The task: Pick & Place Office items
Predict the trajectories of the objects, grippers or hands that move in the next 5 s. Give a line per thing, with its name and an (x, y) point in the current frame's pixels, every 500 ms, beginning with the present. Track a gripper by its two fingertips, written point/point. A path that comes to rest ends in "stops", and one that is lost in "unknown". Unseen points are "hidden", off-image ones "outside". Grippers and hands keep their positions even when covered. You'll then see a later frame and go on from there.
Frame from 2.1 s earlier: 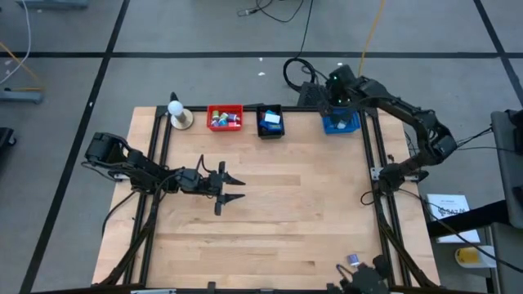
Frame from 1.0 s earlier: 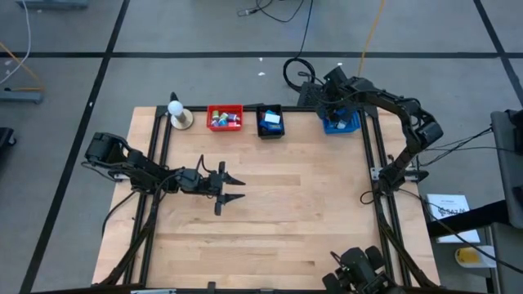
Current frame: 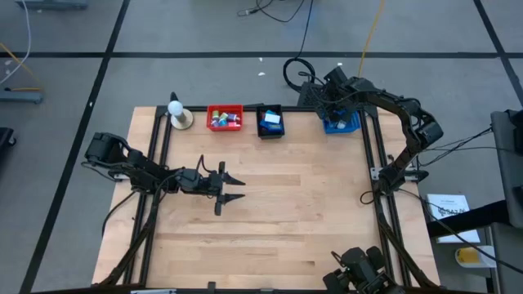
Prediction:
robot's left gripper: (246, 185)/(245, 196) (246, 185)/(245, 196) (246, 186)/(246, 196) (253, 188)/(253, 190) (263, 193)/(263, 194) (261, 199)/(261, 200) (261, 199)/(261, 200) (261, 199)/(261, 201) (242, 185)/(242, 186) (231, 175)/(231, 176) (231, 175)/(231, 176)
robot's right gripper: (324, 110)/(334, 106) (325, 109)/(334, 104) (324, 117)/(329, 113) (301, 155)/(301, 155) (305, 186)/(305, 186) (334, 240)/(340, 235) (347, 262)/(361, 256) (347, 263)/(357, 258) (329, 232)/(334, 227) (272, 182)/(274, 177) (254, 185)/(255, 176)

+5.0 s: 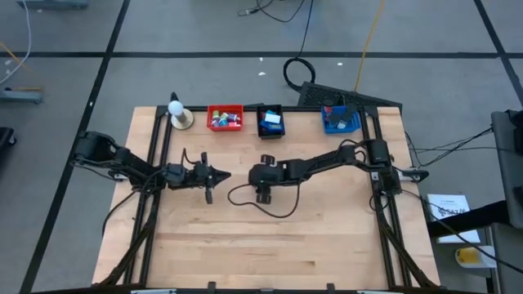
small purple bottle: hidden (253, 178) (251, 174) (250, 171) (249, 167) (233, 128) (231, 116) stops
robot's left gripper: (231, 175)/(231, 176) (240, 181)/(240, 182) (249, 173)/(250, 188) (255, 174)/(255, 185) (252, 166)/(253, 172) (222, 116)/(227, 121) (227, 115)/(233, 120) (229, 114)/(234, 120) (227, 148)/(227, 149) (211, 157)/(211, 158) (204, 151)/(204, 152)
robot's right gripper: (254, 185)/(255, 176) (268, 187)/(269, 178) (283, 186)/(283, 185) (285, 185)/(285, 185) (285, 185)/(285, 185) (285, 186)/(285, 185) (284, 185)/(284, 185) (285, 181)/(285, 181) (305, 159)/(305, 159) (330, 153)/(330, 153) (335, 145)/(335, 145)

